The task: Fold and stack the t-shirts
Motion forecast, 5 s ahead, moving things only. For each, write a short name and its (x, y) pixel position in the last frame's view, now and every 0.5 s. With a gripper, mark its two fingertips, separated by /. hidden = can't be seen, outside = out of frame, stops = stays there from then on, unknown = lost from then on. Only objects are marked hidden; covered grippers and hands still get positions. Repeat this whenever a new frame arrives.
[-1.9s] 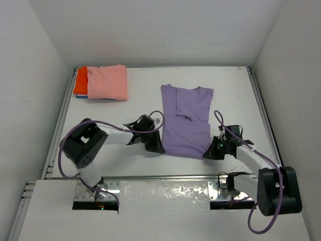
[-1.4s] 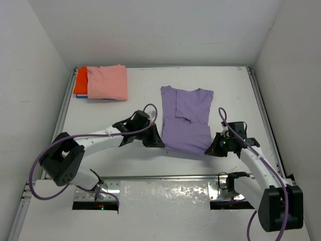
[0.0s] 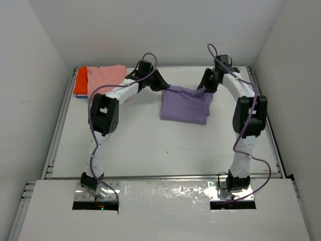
robot's left gripper: (167, 88)/(169, 86) (162, 88)/(168, 83) (169, 84)/(173, 81) (172, 82)/(176, 78) (169, 91)/(174, 89) (172, 92)/(174, 92) (170, 94)/(171, 94) (166, 86)/(167, 85) (155, 99)/(161, 98) (153, 106)/(162, 105) (158, 104)/(166, 102)
robot's right gripper: (199, 89)/(205, 91) (200, 89)/(208, 92) (200, 98)/(206, 101) (202, 100)/(205, 101) (209, 101)/(212, 103) (200, 87)/(201, 87) (194, 94)/(194, 94) (194, 93)/(196, 94) (196, 90)/(204, 94) (198, 106)/(209, 109) (201, 108)/(212, 110)

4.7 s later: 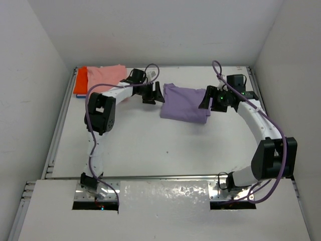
purple t-shirt: (186, 104) (186, 104) (186, 104) (184, 102) (182, 100) (174, 96) (154, 88) (134, 83) (130, 88) stops
robot's left gripper: (156, 104)/(165, 102) (159, 104)/(167, 101) (167, 103)/(174, 100) (170, 103)/(171, 103) (168, 93)/(169, 92) (160, 92)/(161, 91) (145, 79)/(146, 78) (122, 74)/(124, 73) (111, 93)/(119, 89) (103, 78)/(111, 73) (111, 79)/(119, 75)

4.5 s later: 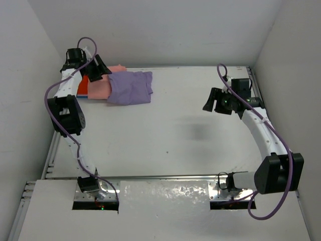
robot's left gripper: (104, 78)/(112, 73) (111, 79)/(119, 75) (114, 72)/(115, 71) (109, 71)/(117, 67) (98, 64)/(109, 59) (115, 70)/(123, 68) (121, 82)/(128, 78) (106, 70)/(117, 67) (107, 85)/(116, 82) (113, 86)/(118, 84) (117, 84)/(118, 83)

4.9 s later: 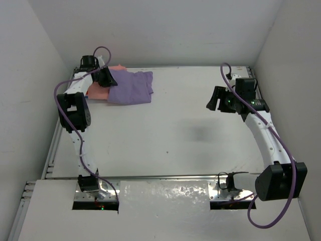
purple t-shirt: (130, 88) (128, 85) (126, 82) (119, 80) (114, 80) stops
robot's left gripper: (116, 85)/(118, 84) (121, 80)/(122, 79) (117, 74)/(118, 74) (98, 69)/(99, 68) (87, 77)/(98, 68) (92, 77)/(94, 75) (90, 82)/(98, 76) (79, 80)/(94, 70) (131, 102)/(146, 97) (141, 101)/(156, 96) (148, 102)/(162, 99)
robot's right gripper: (208, 106)/(220, 107) (208, 106)/(220, 107) (209, 107)/(221, 109) (208, 105)/(220, 107) (207, 106)/(219, 109) (206, 108)/(218, 110) (205, 110)/(216, 112) (205, 113)/(221, 117) (208, 115)/(224, 121) (204, 123)/(220, 129) (201, 120)/(216, 126)

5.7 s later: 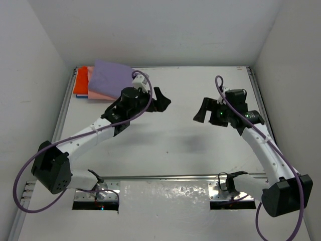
robot's left gripper: (155, 99)/(171, 101) (172, 104)/(188, 107) (172, 128)/(187, 131) (172, 100)/(189, 105) (141, 57)/(166, 59) (129, 60)/(154, 61) (132, 65)/(156, 66) (136, 73)/(158, 75) (135, 70)/(157, 72) (138, 71)/(160, 73) (139, 70)/(160, 72)
robot's right gripper: (195, 118)/(211, 121) (196, 123)/(213, 123) (201, 125)/(219, 126) (204, 119)/(223, 121) (208, 115)/(227, 117) (209, 115)/(229, 117) (212, 114)/(231, 116) (218, 113)/(239, 115) (219, 111)/(240, 113) (218, 111)/(239, 113) (217, 111)/(237, 112)

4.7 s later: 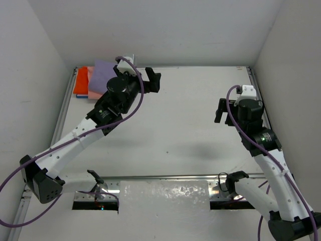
robot's left gripper: (139, 71)/(160, 73) (139, 70)/(161, 72) (142, 71)/(163, 72) (145, 72)/(165, 74) (145, 70)/(166, 72) (142, 69)/(163, 71) (142, 68)/(163, 71) (140, 81)/(160, 84) (111, 114)/(128, 113) (105, 109)/(123, 110) (99, 115)/(117, 115)
robot's right gripper: (218, 111)/(239, 112) (216, 111)/(237, 112) (214, 111)/(234, 111) (213, 111)/(233, 112) (212, 109)/(232, 110) (211, 109)/(231, 110) (212, 109)/(232, 110) (215, 114)/(236, 116) (217, 128)/(235, 127) (220, 133)/(238, 133) (221, 133)/(238, 134)

